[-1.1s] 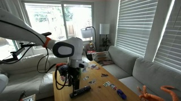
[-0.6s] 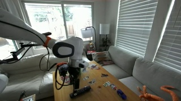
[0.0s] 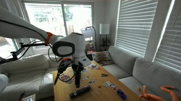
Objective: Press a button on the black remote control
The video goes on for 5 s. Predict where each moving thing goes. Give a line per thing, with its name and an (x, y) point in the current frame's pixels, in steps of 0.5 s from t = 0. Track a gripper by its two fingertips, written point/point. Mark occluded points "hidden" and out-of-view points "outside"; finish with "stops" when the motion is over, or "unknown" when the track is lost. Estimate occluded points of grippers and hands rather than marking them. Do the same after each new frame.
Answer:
gripper: (78, 87)/(79, 79) (81, 86)/(86, 78) (82, 86)/(87, 77) (81, 86)/(88, 79) (84, 86)/(88, 83) (87, 86)/(87, 86) (87, 89)/(87, 89) (87, 89)/(87, 89) stops

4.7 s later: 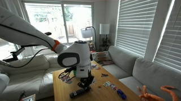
gripper: (88, 90)/(88, 90) (88, 90)/(88, 90) (88, 91)/(88, 91) (88, 91)/(88, 91) (88, 91)/(88, 91) (88, 91)/(88, 91) (88, 90)/(89, 89) (85, 88)/(91, 83) (77, 84)/(84, 76) (76, 80)/(80, 72) (78, 76)/(78, 70)

